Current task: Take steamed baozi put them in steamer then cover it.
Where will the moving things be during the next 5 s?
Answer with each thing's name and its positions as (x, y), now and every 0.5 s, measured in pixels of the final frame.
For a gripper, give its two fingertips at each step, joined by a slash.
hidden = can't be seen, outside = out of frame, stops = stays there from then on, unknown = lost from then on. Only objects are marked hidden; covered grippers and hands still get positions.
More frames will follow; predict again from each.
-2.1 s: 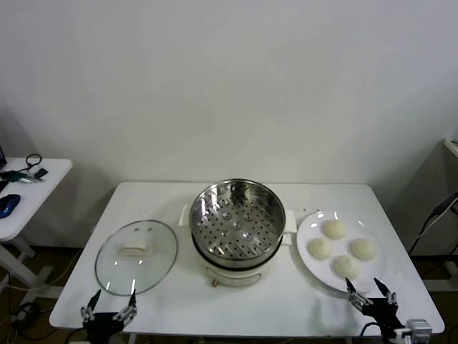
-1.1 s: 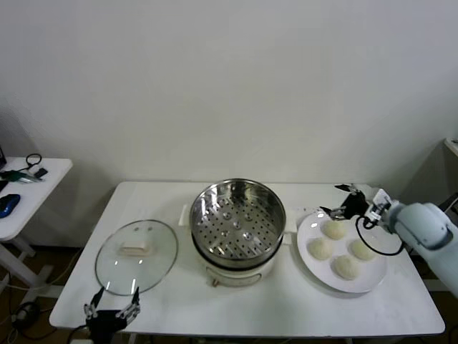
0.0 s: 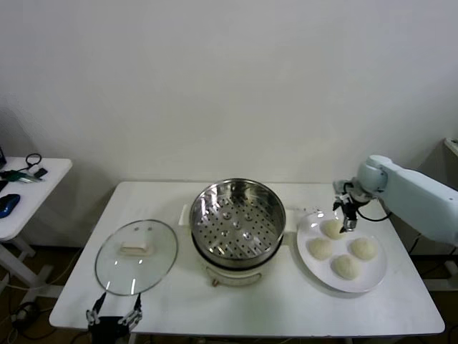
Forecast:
white baozi: (334, 229) (333, 229) (322, 216) (293, 179) (262, 187) (242, 199) (240, 202) stops
robot's left gripper: (105, 293)/(139, 292) (107, 293)/(141, 293) (107, 292)/(141, 292) (113, 293)/(146, 293) (112, 294)/(146, 294) (113, 296)/(146, 296) (112, 296)/(146, 296) (116, 293)/(150, 294) (116, 292)/(149, 292) (114, 294)/(148, 295) (115, 295)/(148, 296)
robot's right gripper: (335, 215)/(341, 238) (335, 221)/(339, 241) (331, 212)/(335, 230) (278, 165)/(293, 183) (237, 189)/(258, 197) (231, 202)/(251, 208) (226, 200)/(250, 209) (265, 172)/(288, 191) (323, 208)/(334, 234) (326, 231)/(332, 256) (321, 236)/(324, 260)

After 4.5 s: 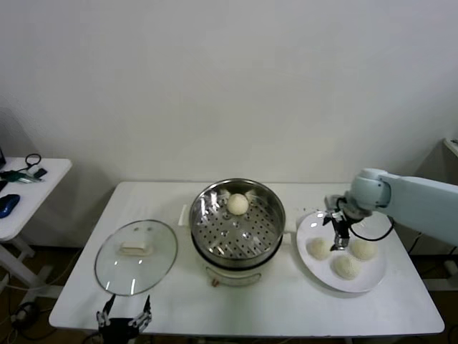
white baozi: (321, 249) (318, 247) (316, 246) (308, 199) (250, 178) (225, 208) (218, 220) stops
robot's right gripper: (326, 231)/(332, 256) (321, 236)/(324, 260) (317, 235)/(319, 253) (301, 179)/(304, 197) (242, 176)/(246, 196) (220, 205)/(223, 224) (218, 211)/(220, 232) (243, 187)/(248, 214) (317, 206)/(325, 233) (341, 237)/(349, 264) (346, 253)/(354, 281)

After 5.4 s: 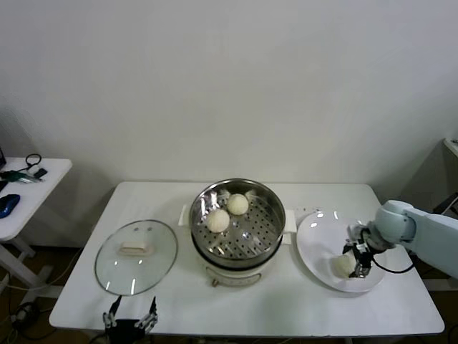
white baozi: (346, 265) (336, 241) (315, 228) (276, 234) (242, 240) (234, 246) stops
robot's right gripper: (345, 257)/(351, 281) (340, 247)/(346, 268) (289, 182)/(305, 201) (242, 215)/(266, 225) (228, 242)/(252, 247) (221, 242)/(251, 247) (275, 195)/(301, 213) (349, 213)/(365, 239) (368, 232)/(378, 258) (364, 237)/(372, 262) (363, 238)/(369, 259)

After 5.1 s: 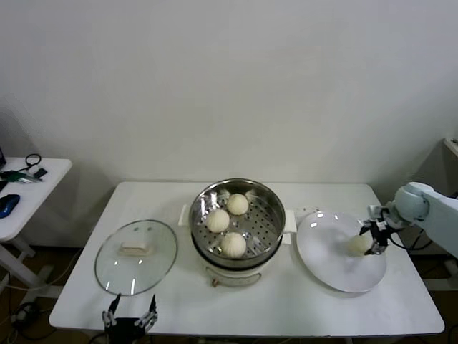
white baozi: (360, 245) (319, 198) (285, 189) (269, 209) (261, 222) stops
robot's left gripper: (120, 294)/(153, 294) (120, 291)/(154, 291) (116, 289)/(150, 290) (114, 289)/(148, 290) (114, 288)/(148, 288) (111, 283)/(146, 283) (106, 268)/(140, 268) (102, 252)/(137, 254) (85, 237)/(122, 243) (99, 231)/(119, 245) (116, 242)/(125, 257)
robot's right gripper: (362, 236)/(367, 256) (325, 181)/(329, 202) (263, 181)/(268, 204) (258, 206)/(263, 229) (257, 210)/(262, 235) (252, 186)/(254, 214) (279, 129)/(263, 152) (330, 129)/(305, 143) (375, 219)/(346, 224) (380, 262)/(350, 262) (379, 276)/(349, 275)

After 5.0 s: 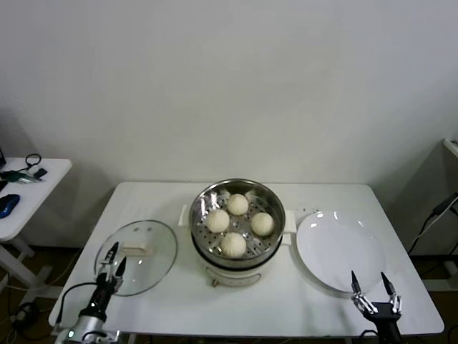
glass lid with white handle: (137, 257) (137, 257) (136, 257) (132, 252) (122, 235) (132, 214) (179, 203) (234, 213) (236, 216) stops
robot's left gripper: (116, 242)/(125, 257) (120, 234)/(128, 249) (123, 232)/(129, 244) (126, 235)/(127, 238) (108, 220)/(109, 221) (105, 186)/(107, 187) (167, 180)/(168, 181) (223, 187)/(223, 189) (235, 193)/(235, 194) (233, 196)/(233, 198) (230, 196)/(230, 198)

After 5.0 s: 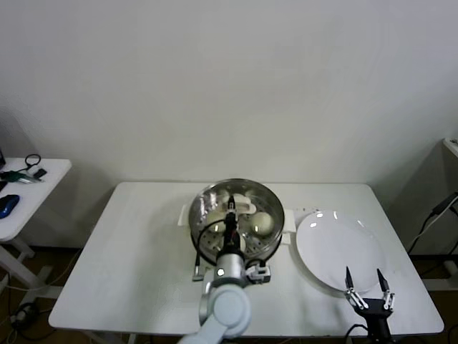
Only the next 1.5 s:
robot's left gripper: (230, 196)/(230, 198) (230, 193)/(232, 204) (216, 189)/(229, 211) (154, 202)/(184, 217)

